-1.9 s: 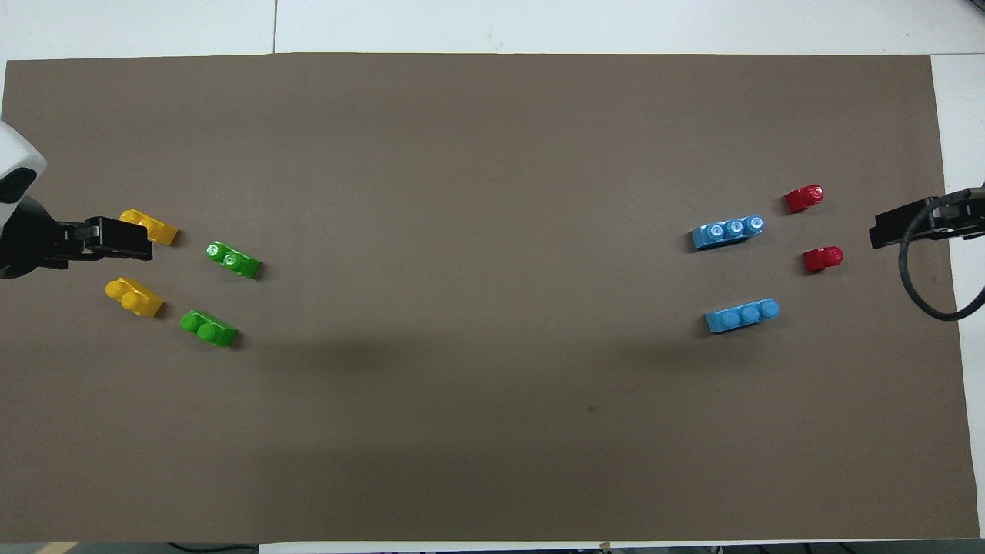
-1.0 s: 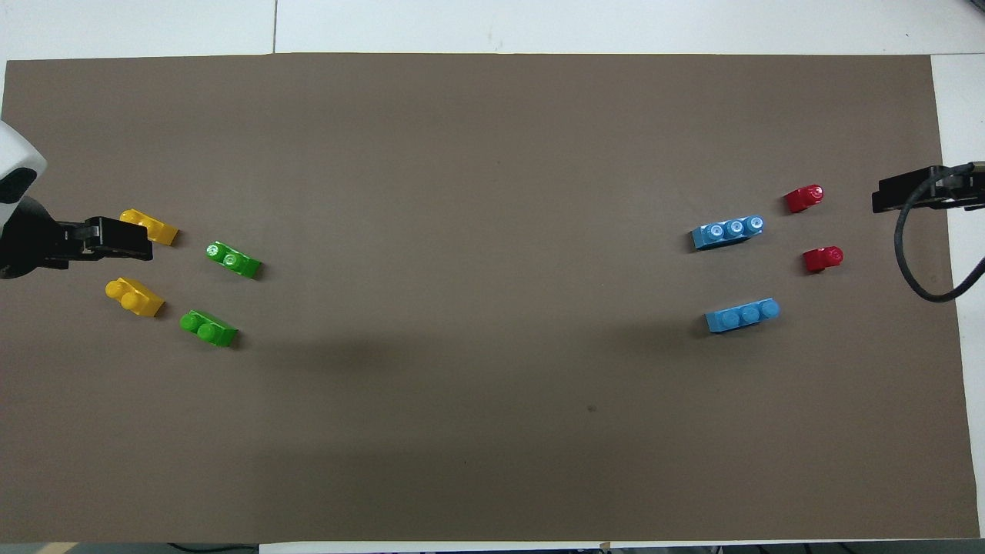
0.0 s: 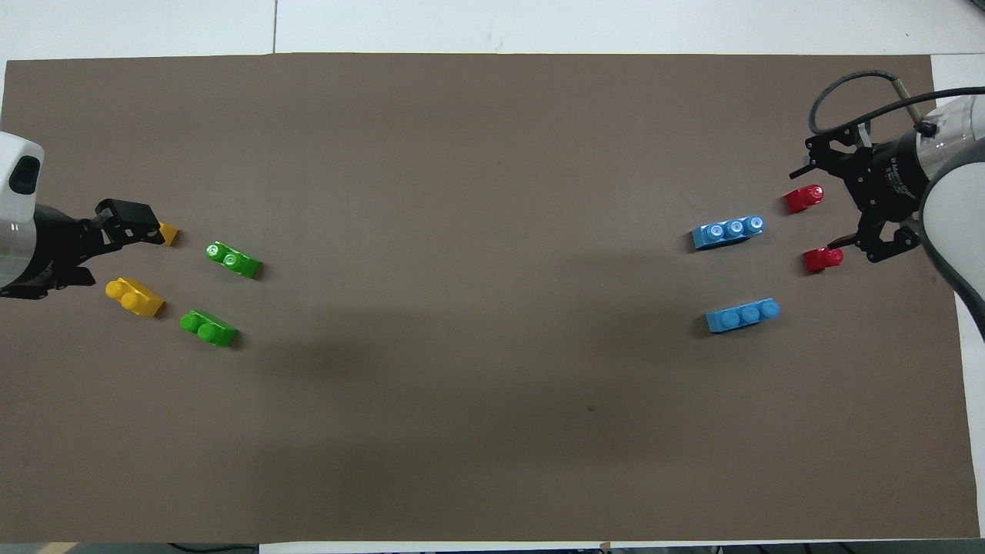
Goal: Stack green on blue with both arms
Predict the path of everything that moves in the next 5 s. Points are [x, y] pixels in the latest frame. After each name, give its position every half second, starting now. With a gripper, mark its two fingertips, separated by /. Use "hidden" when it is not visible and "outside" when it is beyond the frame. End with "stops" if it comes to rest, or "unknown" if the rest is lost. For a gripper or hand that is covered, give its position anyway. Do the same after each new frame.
green brick: [232, 259] [232, 259] [232, 259] [232, 259] [232, 259] [232, 259] [232, 253] [228, 244] [208, 216] [203, 193] [210, 189]
long blue brick: [726, 232] [726, 232] [726, 232] [726, 232] [726, 232] [726, 232] [726, 232] [726, 232] [724, 230] [661, 207] [551, 212]
robot's left gripper: [153, 235]/[88, 274] [179, 229]/[140, 285] [203, 214]/[175, 268] [208, 207]/[188, 261] [224, 215]/[207, 266] [228, 224]/[213, 272] [225, 238]/[220, 256] [218, 226]/[212, 245] [193, 197]/[187, 218] [190, 178]/[184, 202] [199, 177]/[193, 201]
robot's right gripper: [831, 240]/[796, 176] [806, 245]/[782, 184] [786, 251]/[765, 195] [771, 244]/[751, 191] [758, 240]/[739, 189] [752, 239]/[733, 188] [752, 239]/[733, 189] [748, 238]/[732, 194] [745, 229]/[738, 211] [703, 211]/[698, 192] [570, 219]/[567, 198]

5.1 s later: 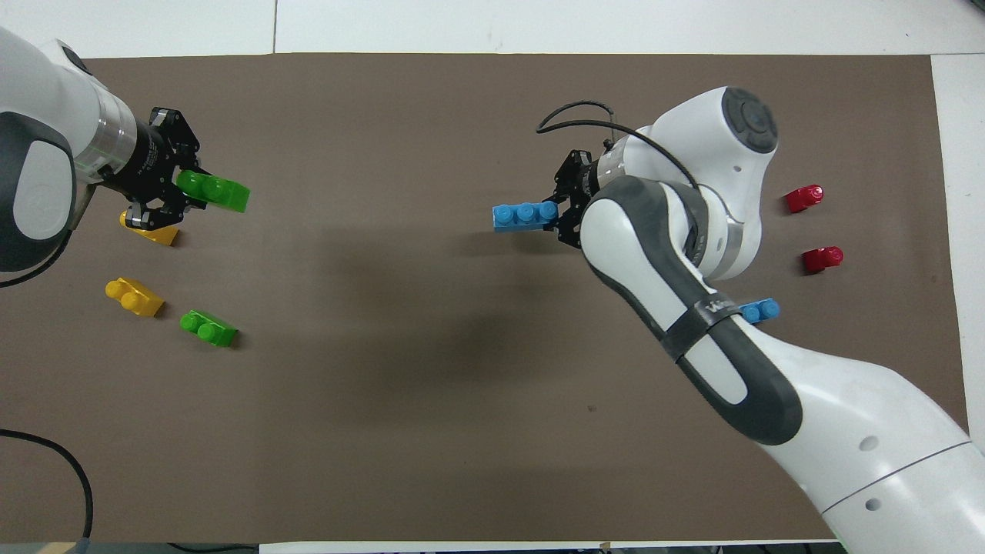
green brick: [212, 189] [247, 192] [354, 209] [439, 242] [475, 253] [481, 251] [485, 251] [488, 251] hidden hidden hidden
long blue brick: [525, 215] [490, 236] [494, 250] [496, 252] stops
robot's left gripper: [201, 177]/[196, 202] [236, 179]/[231, 204] [338, 194]/[335, 218] [419, 225]/[416, 248] [461, 238]/[459, 259] [464, 235]/[462, 256] [471, 236]/[469, 256] [470, 234]/[468, 255] [471, 234]/[468, 255] [471, 234]/[469, 255] [466, 229]/[462, 267]
robot's right gripper: [550, 225]/[549, 204] [512, 247]/[513, 227] [517, 259]/[518, 240] stops

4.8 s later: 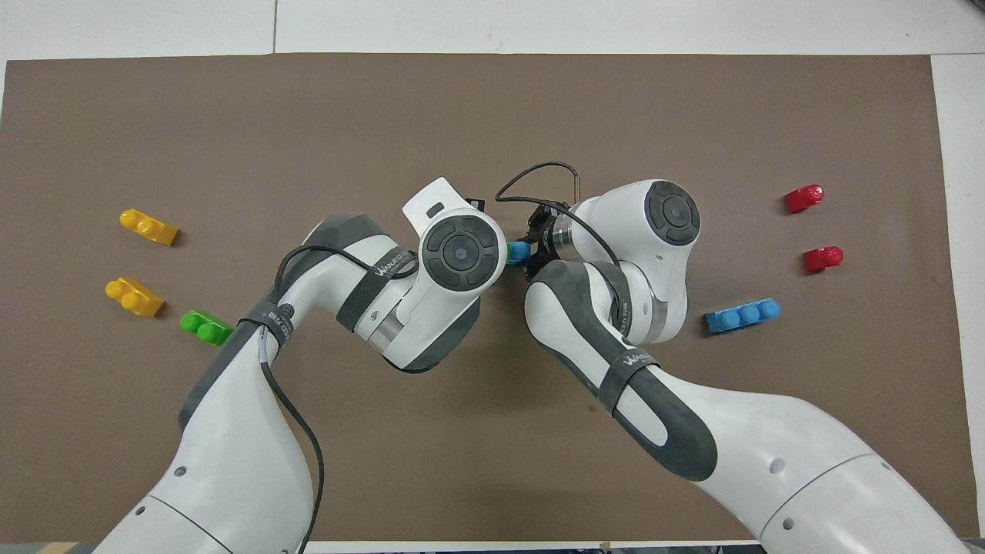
robot's left gripper: [471, 235]/[469, 255] [449, 208]/[444, 264] [377, 176]/[371, 239] [289, 156]/[271, 217] [220, 163]/[170, 205] [172, 194]/[100, 209] [148, 224]/[68, 237] [143, 248]/[60, 253] [149, 253]/[68, 260] stops
robot's right gripper: [523, 261]/[524, 242] [523, 261]/[524, 242] [533, 268]/[536, 226] [554, 262]/[558, 215] [604, 253]/[603, 205] [652, 251]/[646, 203] [688, 247]/[678, 198] [769, 233]/[738, 181] [862, 218]/[800, 182] [898, 221]/[825, 202] [902, 221]/[827, 207]

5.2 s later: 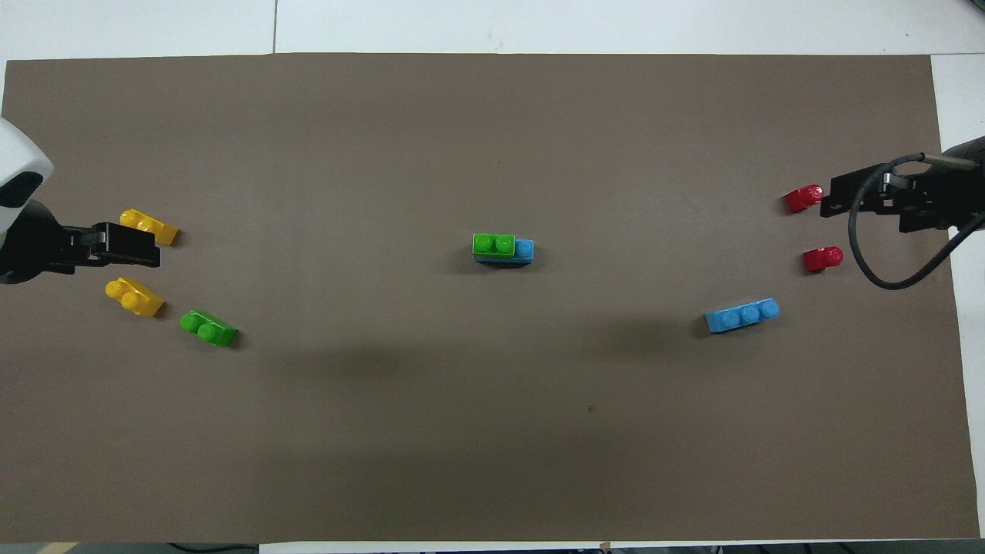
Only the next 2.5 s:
robot's right gripper: [901, 221]/[826, 207] [905, 221]/[829, 210] [919, 222]/[840, 217] [922, 222]/[842, 217] [930, 221]/[848, 219] [929, 224]/[848, 222]

